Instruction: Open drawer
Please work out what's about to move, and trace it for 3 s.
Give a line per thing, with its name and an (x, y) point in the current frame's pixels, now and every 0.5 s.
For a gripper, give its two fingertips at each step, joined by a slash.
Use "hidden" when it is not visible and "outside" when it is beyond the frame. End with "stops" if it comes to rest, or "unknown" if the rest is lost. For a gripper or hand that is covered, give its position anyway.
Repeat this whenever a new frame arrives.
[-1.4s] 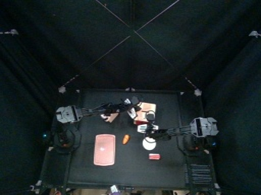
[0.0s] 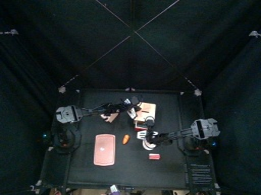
wooden drawer with red front: (143, 123) (142, 125) (142, 127) (141, 130) stops
white round container: (149, 143) (149, 144) (149, 145) (151, 147) (152, 149) stops
left gripper: (141, 108)/(139, 110) (141, 108)/(139, 110) (141, 108)/(139, 110) (141, 109)/(139, 110) (140, 109)/(139, 110) (137, 110)/(136, 112) (135, 111)/(133, 113)
right gripper: (143, 130)/(146, 130) (143, 132)/(146, 133) (143, 135)/(146, 135) (143, 138)/(145, 138) (142, 139)/(146, 139) stops

